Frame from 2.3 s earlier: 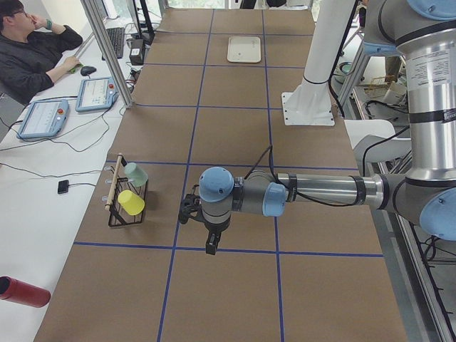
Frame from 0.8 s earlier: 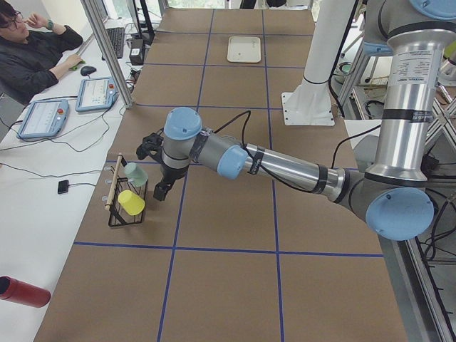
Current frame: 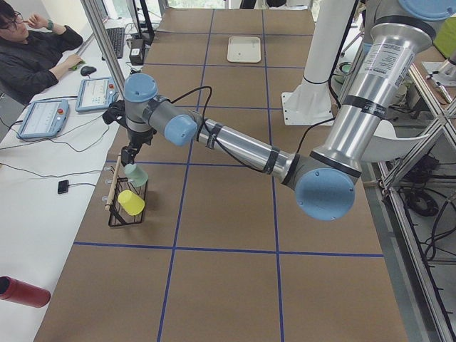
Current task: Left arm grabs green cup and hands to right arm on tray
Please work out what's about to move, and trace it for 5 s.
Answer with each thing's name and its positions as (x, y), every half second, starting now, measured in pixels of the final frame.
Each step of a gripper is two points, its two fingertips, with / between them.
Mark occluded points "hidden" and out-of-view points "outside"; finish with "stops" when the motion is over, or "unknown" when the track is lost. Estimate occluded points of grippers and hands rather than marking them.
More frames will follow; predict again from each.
pale green cup: (136, 175) (136, 175) (136, 175) (136, 175) (136, 175) (136, 175) (136, 175) (136, 175) (135, 174) (131, 171) (129, 166)
robot's left gripper: (131, 162)/(147, 145) (120, 165)/(135, 148) (126, 170)/(139, 155) (126, 175)/(139, 160) (125, 175)/(138, 161) (127, 175)/(140, 161) (127, 176)/(139, 163) (126, 177)/(138, 164) (127, 177)/(137, 166) (125, 174)/(134, 164) (121, 168)/(131, 157)

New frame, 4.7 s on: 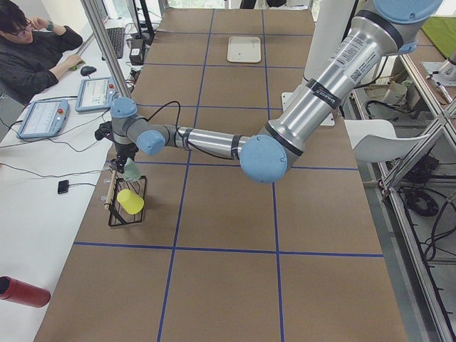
pale green cup: (130, 170) (128, 164) (126, 157) (129, 145) (136, 125) hidden hidden hidden hidden hidden (236, 29)
robot's left gripper: (122, 172)/(132, 162) (123, 166)/(133, 155) (121, 160)/(130, 149) (115, 151)/(125, 138) (128, 129)/(133, 116) (140, 111)/(142, 97) (158, 91)/(158, 76) (174, 75)/(173, 60) (196, 61)/(193, 46) (223, 42)/(220, 27) (231, 38)/(228, 22)
robot's right gripper: (224, 2)/outside (224, 2)/outside (224, 2)/outside (224, 2)/outside outside outside outside outside/(207, 0) outside/(209, 7) (216, 3)/(214, 18) (228, 6)/(225, 25)

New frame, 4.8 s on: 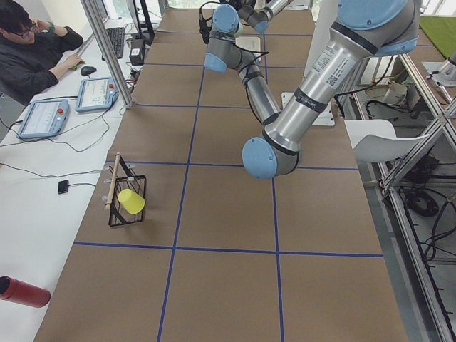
pale green cup: (236, 29) (237, 29) (239, 29) (240, 28) (242, 28) (243, 28) (245, 27) stops
robot's left gripper: (230, 38)/(227, 23) (232, 38)/(229, 22) (233, 38)/(229, 22) (234, 38)/(230, 23) (235, 38)/(231, 23) (237, 38)/(234, 23) (240, 36)/(237, 20) stops
robot's right gripper: (224, 6)/(222, 23) (234, 6)/(231, 26) (239, 7)/(236, 28) (242, 7)/(239, 28) (242, 7)/(239, 28) (241, 8)/(239, 27) (240, 12)/(239, 25) stops

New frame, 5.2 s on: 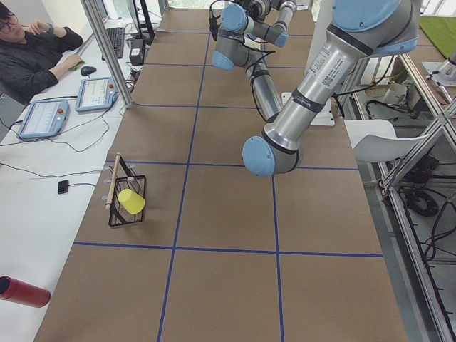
pale green cup: (247, 26) (246, 25) (244, 24) hidden hidden hidden (199, 22) (201, 21) (203, 19) (208, 19) (216, 19)
robot's left gripper: (241, 34)/(238, 19) (241, 33)/(238, 10) (236, 34)/(235, 11) (231, 36)/(230, 13) (228, 38)/(227, 15) (220, 50)/(221, 27) (201, 72)/(204, 52) (182, 108)/(190, 91) (172, 148)/(185, 133) (178, 197)/(191, 178) (195, 242)/(202, 218)
robot's right gripper: (240, 16)/(240, 21) (240, 17)/(240, 20) (241, 14)/(241, 15) (237, 12)/(237, 13) (224, 18)/(224, 19) (208, 25)/(209, 25) (201, 21)/(201, 21) (199, 18)/(199, 18) (202, 18)/(202, 18) (208, 19)/(208, 19) (214, 20)/(214, 20)

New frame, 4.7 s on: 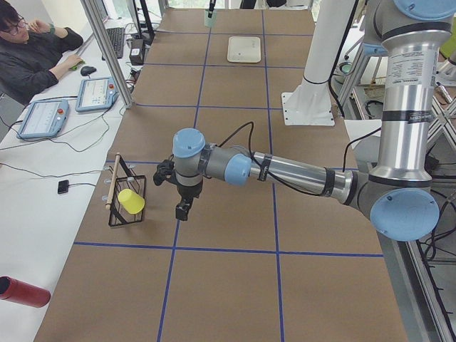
pale green cup: (209, 19) (220, 20) (229, 23) (236, 32) (242, 40) (244, 44) stops
robot's left gripper: (184, 216)/(195, 196) (202, 248)/(208, 223) (211, 253)/(215, 228) stops
robot's right gripper: (209, 19)/(209, 19) (218, 21)/(218, 21) (231, 24)/(231, 24) (240, 35)/(240, 35) (244, 44)/(244, 44) (243, 47)/(243, 47) (242, 49)/(242, 46) (239, 42)/(239, 35) (231, 26)/(230, 19) (230, 10)/(227, 3) (236, 4)/outside

